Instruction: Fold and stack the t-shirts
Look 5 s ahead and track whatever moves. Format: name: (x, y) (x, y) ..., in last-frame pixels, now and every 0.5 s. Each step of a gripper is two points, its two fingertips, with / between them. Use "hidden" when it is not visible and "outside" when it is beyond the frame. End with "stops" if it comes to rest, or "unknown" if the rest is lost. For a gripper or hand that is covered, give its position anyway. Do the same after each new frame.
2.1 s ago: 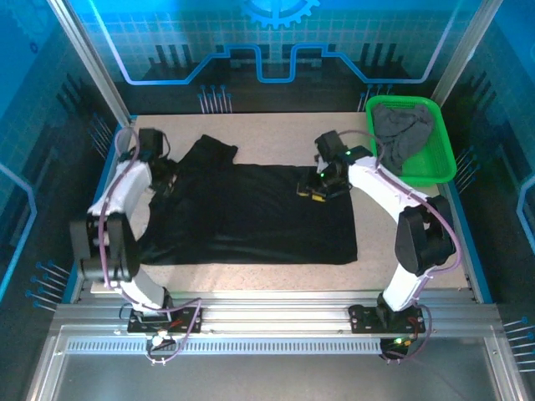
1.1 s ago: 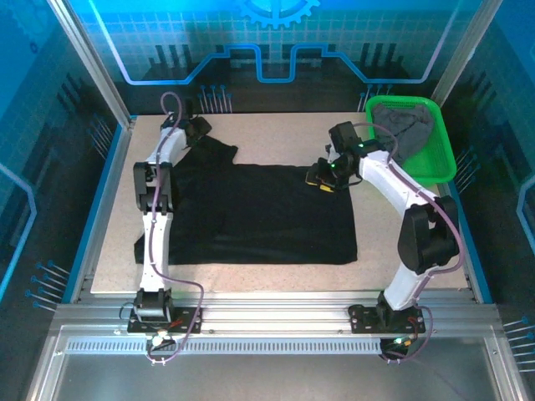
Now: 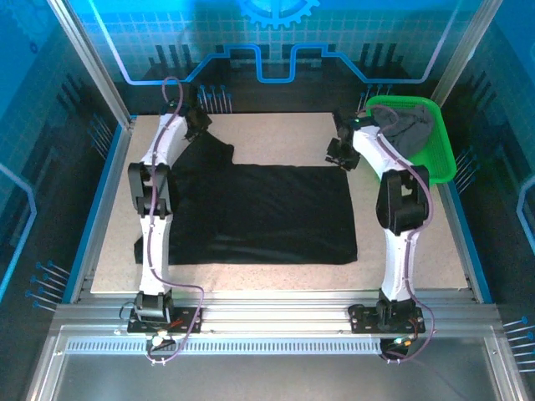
black t-shirt: (247, 210) (247, 210) (247, 211) (248, 212) (248, 218) (248, 225) (248, 231) stops
robot's left gripper: (201, 130)/(201, 130) (206, 135)/(206, 135) (205, 134)/(205, 134) (189, 154)/(189, 153) (170, 194)/(171, 194) (162, 224)/(162, 224) (156, 233)/(156, 233) (149, 236)/(153, 233) (158, 218)/(164, 213) (214, 208)/(220, 205) (237, 229)/(239, 228)
robot's right gripper: (332, 162)/(341, 167) (339, 166)/(347, 170) (341, 168)/(341, 168) (338, 154)/(338, 154) (345, 178)/(345, 178) (350, 197)/(350, 197) (352, 212)/(352, 212) (350, 218)/(359, 220) (343, 209)/(347, 210) (346, 233)/(348, 234) (345, 225)/(348, 226)

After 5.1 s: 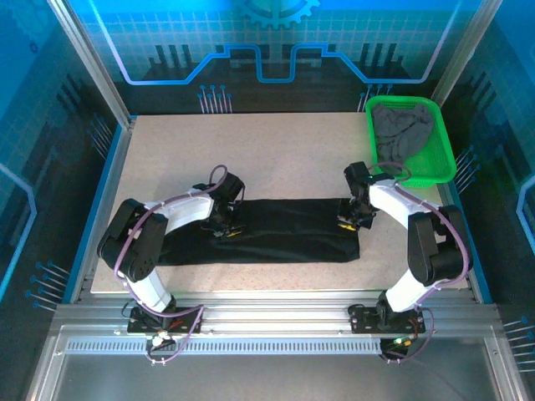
black t-shirt: (249, 231) (249, 231) (252, 225) (259, 199) stops
robot's left gripper: (236, 232)/(238, 232) (202, 209)/(206, 206) (181, 216)/(184, 213) (188, 193)/(194, 187) (203, 187)/(213, 181) (220, 199)/(228, 196) (229, 219)/(236, 215) (231, 212)/(238, 206) (237, 217)/(244, 212) (243, 231)/(250, 226) (202, 230)/(209, 224)
robot's right gripper: (344, 225)/(347, 226) (331, 217)/(336, 219) (328, 210)/(332, 211) (329, 171)/(333, 173) (308, 158)/(319, 162) (296, 172)/(306, 176) (296, 174)/(306, 178) (299, 180)/(308, 184) (296, 184)/(305, 188) (295, 184)/(305, 188) (269, 188)/(277, 191)

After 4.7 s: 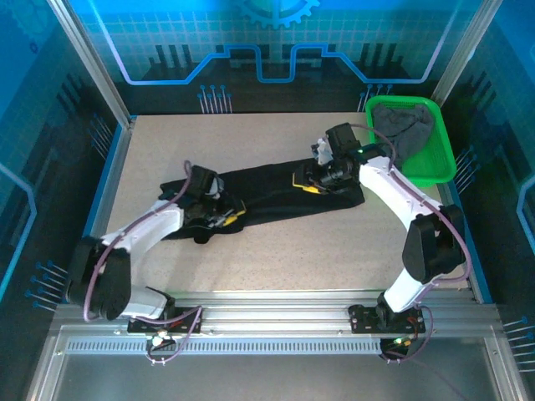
robot's left gripper: (235, 217)/(243, 211) (203, 244)/(210, 237) (192, 220)/(198, 212) (182, 218)/(188, 212) (180, 207)/(185, 201) (184, 213)/(189, 207) (185, 216)/(189, 211) (191, 211)/(191, 211) (187, 196)/(188, 196) (183, 185)/(184, 185) (184, 189)/(184, 189)
robot's right gripper: (294, 184)/(303, 188) (261, 189)/(269, 191) (259, 189)/(267, 191) (259, 188)/(268, 190) (259, 188)/(268, 190) (259, 188)/(268, 190) (259, 187)/(267, 190) (259, 188)/(267, 190) (259, 188)/(268, 190) (261, 192)/(270, 194) (269, 196)/(278, 198)

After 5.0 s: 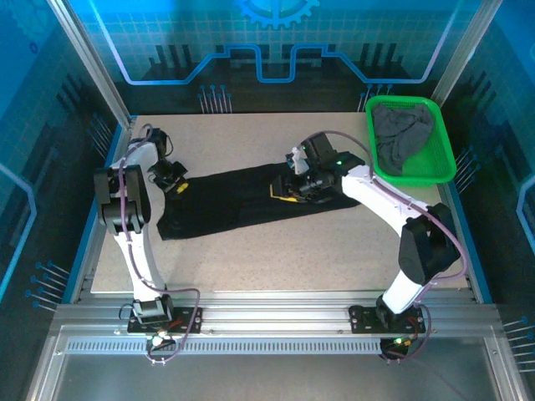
black t-shirt: (260, 196) (260, 196) (264, 195) (281, 190) (285, 195) (285, 195) (285, 195) (284, 195) (280, 198) (277, 192) (274, 180)
robot's left gripper: (183, 189)/(184, 189) (194, 181)/(198, 176) (214, 198)/(217, 194) (249, 146)/(251, 142) (273, 135)/(277, 128) (254, 198)/(260, 190) (255, 267)/(264, 260) (261, 275)/(270, 268) (263, 273)/(263, 273) (242, 275)/(242, 275) (241, 217)/(242, 216)
robot's right gripper: (272, 194)/(281, 197) (316, 177)/(323, 179) (330, 183)/(337, 184) (317, 235)/(325, 235) (291, 231)/(300, 236) (334, 242)/(348, 245) (327, 255)/(338, 257) (331, 261)/(332, 261) (327, 262)/(327, 262) (313, 267)/(313, 267) (308, 212)/(308, 212)

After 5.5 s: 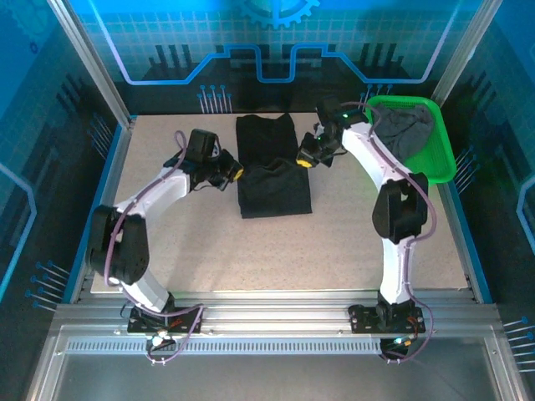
black t-shirt: (271, 168) (270, 166) (270, 165) (270, 165) (269, 165) (271, 189) (272, 204) (271, 192) (269, 181) (262, 175) (254, 169)
robot's left gripper: (241, 171)/(241, 171) (242, 159)/(247, 151) (242, 210)/(248, 198) (245, 216)/(248, 207) (246, 211)/(246, 211) (238, 242)/(238, 242) (240, 229)/(240, 229) (238, 167)/(238, 167) (239, 158)/(245, 147) (278, 217)/(286, 203) (293, 206)/(295, 199)
robot's right gripper: (300, 163)/(300, 163) (288, 149)/(300, 157) (309, 172)/(322, 182) (301, 202)/(311, 209) (301, 200)/(301, 200) (303, 235)/(303, 235) (306, 229)/(306, 229) (302, 171)/(302, 171) (299, 146)/(311, 156) (314, 182)/(326, 193) (327, 197)/(337, 208)

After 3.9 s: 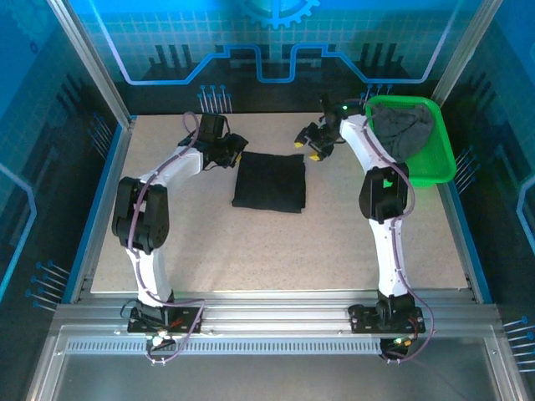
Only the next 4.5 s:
black t-shirt: (270, 182) (263, 176) (255, 170) (244, 164) (216, 154) (189, 145) (167, 137) stops
robot's left gripper: (240, 156)/(245, 147) (275, 214)/(282, 200) (293, 209)/(295, 199) (259, 182)/(259, 181) (197, 156)/(197, 155) (186, 161)/(188, 154) (177, 154)/(188, 130) (141, 202)/(166, 181) (159, 211)/(187, 203) (158, 196)/(186, 189)
robot's right gripper: (297, 147)/(308, 156) (314, 178)/(325, 189) (326, 196)/(336, 207) (326, 199)/(335, 210) (321, 192)/(331, 203) (303, 182)/(313, 191) (299, 144)/(314, 159) (331, 153)/(357, 164) (355, 206)/(385, 207) (348, 185)/(377, 183)

